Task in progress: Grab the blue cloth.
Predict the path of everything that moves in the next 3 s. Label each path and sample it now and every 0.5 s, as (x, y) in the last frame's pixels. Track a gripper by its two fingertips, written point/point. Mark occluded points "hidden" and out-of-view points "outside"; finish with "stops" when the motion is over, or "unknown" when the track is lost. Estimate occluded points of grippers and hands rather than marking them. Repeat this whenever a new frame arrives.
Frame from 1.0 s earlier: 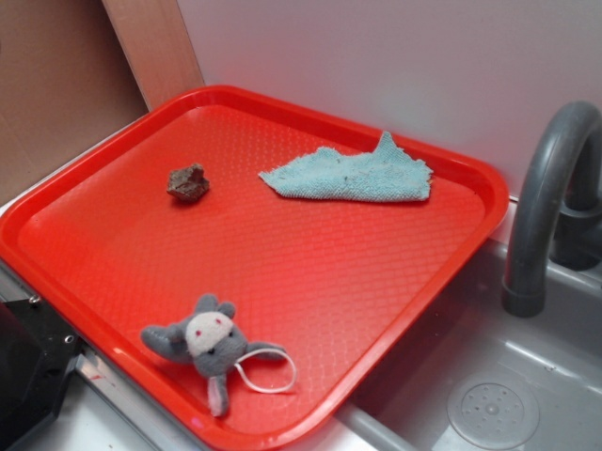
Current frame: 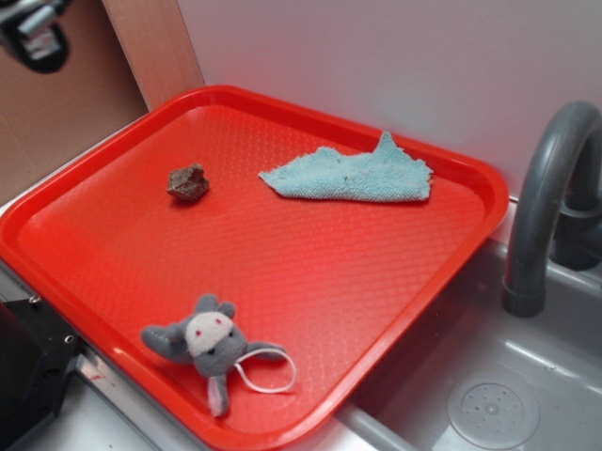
blue cloth: (351, 175) (351, 175) (351, 175) (351, 175) (351, 175) (323, 176) (231, 110)
robot's right gripper: (18, 23)/(55, 41) (176, 32)/(202, 64) (272, 84)/(287, 128) (322, 140)/(338, 183) (341, 171)/(353, 206) (334, 175)/(343, 195) (230, 104)/(244, 111)

